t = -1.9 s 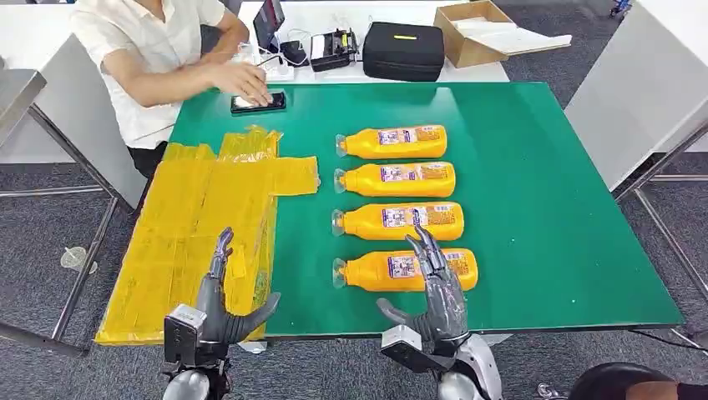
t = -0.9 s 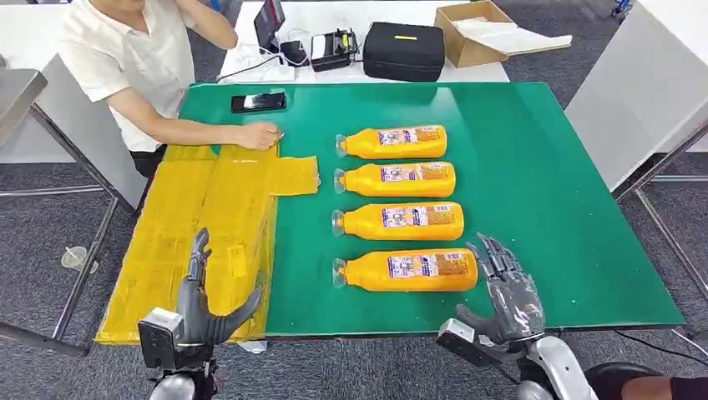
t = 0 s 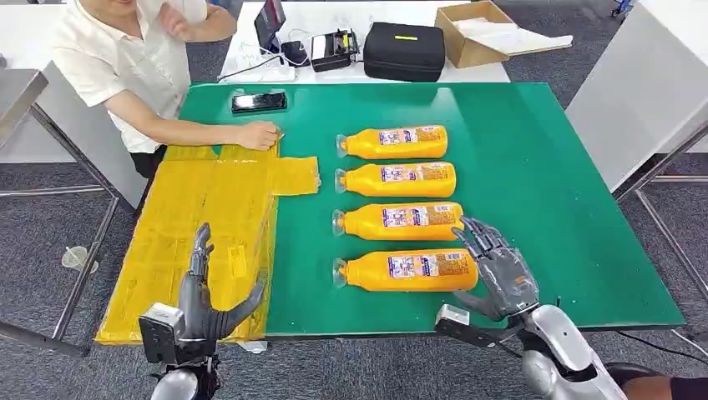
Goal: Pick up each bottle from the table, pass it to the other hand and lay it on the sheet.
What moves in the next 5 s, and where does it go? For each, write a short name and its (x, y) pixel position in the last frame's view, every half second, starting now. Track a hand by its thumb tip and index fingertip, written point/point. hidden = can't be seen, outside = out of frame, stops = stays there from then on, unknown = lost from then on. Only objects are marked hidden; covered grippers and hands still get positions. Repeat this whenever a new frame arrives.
orange detergent bottle: (407, 270) (407, 270) (407, 270) (407, 270) (404, 268) (400, 266) (396, 265) (392, 262) (387, 260) (381, 260) (378, 251)
left robot hand: (263, 272)/(206, 224) (265, 275)/(215, 222) (265, 275)/(215, 222) (264, 275)/(214, 222) (267, 276)/(216, 219) (269, 277)/(217, 217) stops
right robot hand: (455, 292)/(454, 229) (455, 295)/(452, 232) (449, 296)/(449, 241) (450, 294)/(450, 241) (444, 290)/(444, 236) (438, 286)/(437, 231) (433, 283)/(430, 229) (429, 283)/(425, 234) (426, 284)/(420, 239) (416, 291)/(419, 244) (411, 288)/(421, 240)
human hand on the right: (167, 8)/(159, 17) (196, 73)/(191, 81) (206, 74)/(202, 82) (209, 75)/(205, 82) stops

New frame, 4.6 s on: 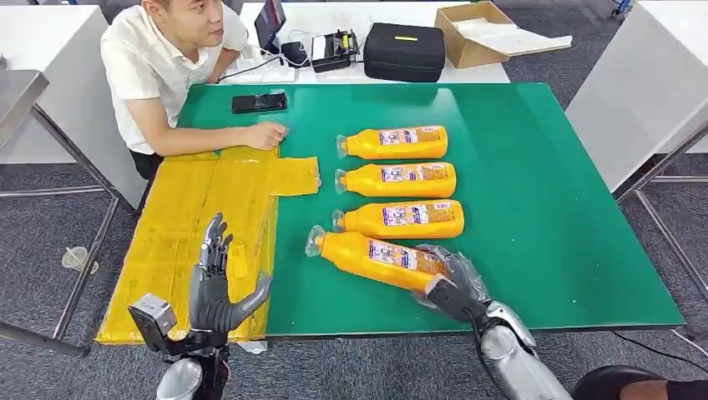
orange detergent bottle: (379, 260) (377, 249) (362, 236) (330, 227) (295, 231) (267, 241) (263, 236) (262, 239) (260, 242) (257, 252) (240, 245)
left robot hand: (267, 275)/(219, 213) (265, 273)/(219, 213) (271, 281)/(243, 218) (292, 284)/(267, 214) (294, 272)/(270, 200) (290, 257)/(275, 179) (289, 251)/(282, 199) (295, 255)/(275, 207) (295, 259)/(273, 213) (263, 278)/(263, 224) (254, 270)/(261, 222)
right robot hand: (414, 293)/(418, 245) (410, 286)/(421, 239) (392, 280)/(405, 229) (361, 272)/(375, 217) (334, 274)/(342, 218) (311, 282)/(316, 224) (305, 284)/(311, 223) (309, 287)/(330, 213) (330, 265)/(362, 198) (402, 213)/(461, 158) (410, 210)/(472, 156)

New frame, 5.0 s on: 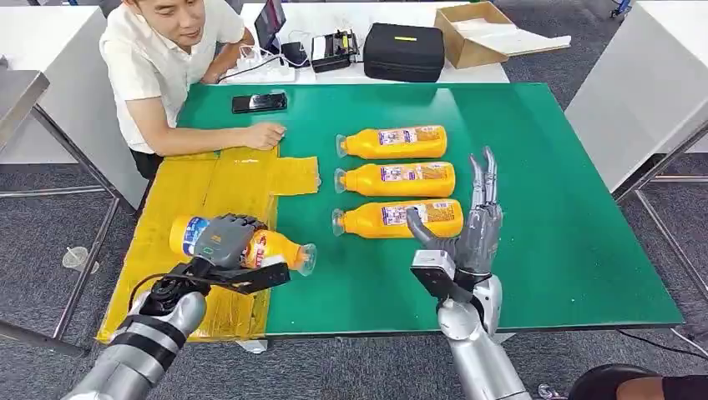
orange detergent bottle: (240, 245) (242, 246) (247, 248) (248, 243) (247, 250) (247, 247) (246, 245) (246, 244) (232, 241) (229, 180) (232, 137)
orange detergent bottle: (400, 219) (400, 219) (400, 219) (400, 219) (400, 219) (400, 219) (412, 228) (419, 229) (421, 228) (419, 227) (404, 216)
left robot hand: (254, 270)/(261, 222) (252, 273)/(263, 224) (250, 276)/(272, 219) (250, 266)/(271, 206) (268, 248)/(287, 182) (276, 248)/(291, 176) (287, 257)/(282, 176) (291, 250)/(270, 166) (292, 247)/(268, 164) (293, 247)/(268, 163) (295, 250)/(263, 171)
right robot hand: (410, 210)/(472, 156) (400, 207)/(465, 150) (393, 209)/(454, 150) (388, 211)/(447, 152) (392, 218)/(439, 159) (399, 229)/(425, 168) (417, 234)/(436, 181) (428, 239)/(443, 194) (431, 243)/(436, 199) (435, 247)/(432, 203) (422, 244)/(420, 202)
human hand on the left: (279, 126)/(284, 131) (279, 126)/(284, 131) (279, 126)/(284, 131) (279, 125)/(284, 130) (278, 124)/(283, 130) (332, 179)/(325, 197) (360, 213)/(356, 233) (367, 220)/(364, 238) (292, 225)/(288, 243) (257, 170)/(251, 187) (263, 107)/(257, 120)

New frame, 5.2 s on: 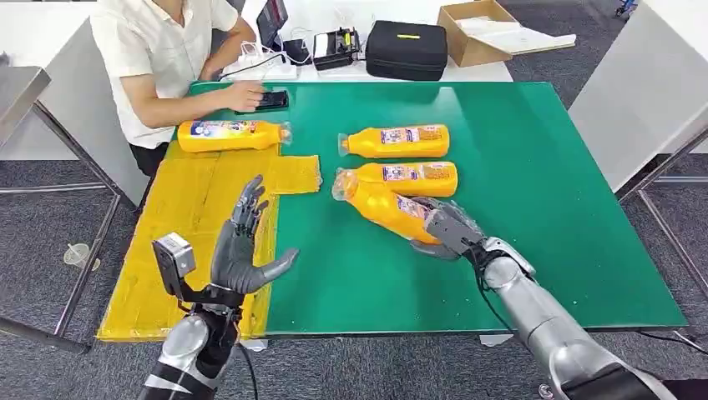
orange detergent bottle: (394, 209) (367, 197) (314, 191) (275, 217) (267, 216) (263, 217) (250, 211) (235, 206) (244, 218) (247, 242) (253, 244)
left robot hand: (297, 251)/(260, 177) (309, 260)/(275, 194) (331, 266)/(299, 207) (321, 243)/(284, 177) (314, 240)/(283, 180) (306, 239)/(285, 193) (292, 229)/(263, 190) (260, 227)/(233, 185) (247, 245)/(238, 195) (254, 265)/(258, 220) (254, 273)/(270, 217)
right robot hand: (412, 242)/(413, 199) (385, 233)/(390, 185) (334, 231)/(338, 178) (309, 263)/(299, 199) (300, 267)/(292, 200) (292, 274)/(287, 198) (296, 283)/(301, 201) (331, 280)/(354, 195) (362, 260)/(400, 176) (348, 243)/(403, 170) (353, 237)/(410, 169)
human hand on the left: (264, 91)/(261, 102) (287, 106)/(292, 113) stops

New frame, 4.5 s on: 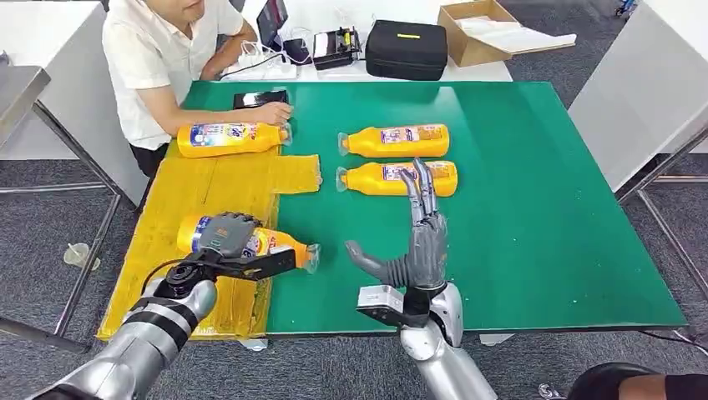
orange detergent bottle: (247, 242) (253, 244) (256, 245) (256, 245) (256, 245) (256, 245) (256, 245) (256, 245) (256, 245) (251, 236) (232, 193)
orange detergent bottle: (398, 179) (398, 179) (398, 179) (398, 179) (406, 196) (417, 226) (419, 236) (418, 231) (418, 223) stops
left robot hand: (254, 265)/(258, 220) (254, 273)/(270, 217) (254, 265)/(274, 201) (253, 248)/(271, 180) (263, 261)/(266, 187) (275, 267)/(253, 191) (281, 260)/(247, 185) (284, 254)/(248, 178) (287, 249)/(249, 173) stops
right robot hand: (348, 243)/(403, 170) (353, 237)/(410, 169) (361, 240)/(406, 169) (373, 248)/(397, 171) (395, 237)/(424, 175) (423, 228)/(458, 177) (433, 221)/(462, 177) (429, 215)/(451, 177) (421, 223)/(440, 178) (419, 229)/(437, 185) (422, 245)/(431, 196)
human hand on the left: (287, 105)/(292, 112) (287, 105)/(292, 112) (280, 95)/(287, 96) (290, 93)/(299, 91) (349, 166)/(353, 178) (367, 205)/(374, 221) (368, 202)/(378, 219) (366, 195)/(374, 210) (363, 193)/(371, 206) (327, 184)/(332, 200) (253, 175)/(247, 195)

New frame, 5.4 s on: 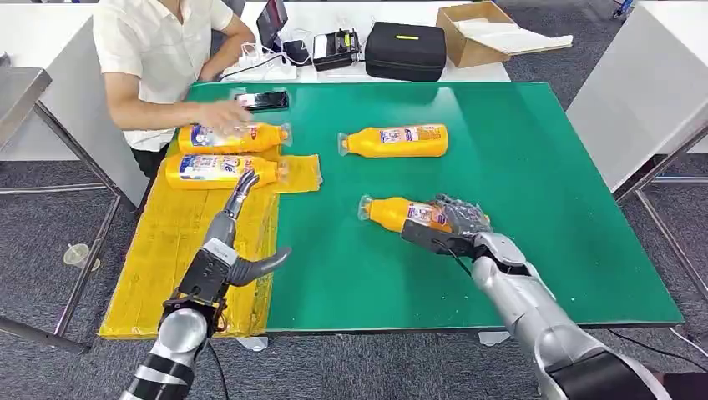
orange detergent bottle: (423, 219) (400, 209) (378, 199) (350, 194) (300, 210) (279, 216) (269, 220) (265, 220) (243, 223) (222, 227) (241, 240)
left robot hand: (289, 250)/(253, 171) (295, 253)/(262, 182) (301, 257)/(270, 192) (306, 257)/(275, 198) (304, 244)/(270, 190) (304, 237)/(271, 176) (298, 230)/(273, 175) (292, 228)/(274, 191) (264, 242)/(258, 196) (236, 255)/(243, 201) (253, 269)/(265, 219)
right robot hand: (425, 243)/(430, 200) (407, 236)/(414, 194) (388, 230)/(397, 187) (366, 228)/(374, 185) (325, 245)/(327, 197) (306, 256)/(306, 203) (293, 263)/(294, 205) (293, 280)/(297, 201) (323, 279)/(338, 205) (352, 278)/(378, 210) (356, 273)/(383, 206)
human hand on the left: (250, 115)/(246, 131) (260, 109)/(259, 123) (271, 104)/(272, 114) (279, 99)/(283, 107) stops

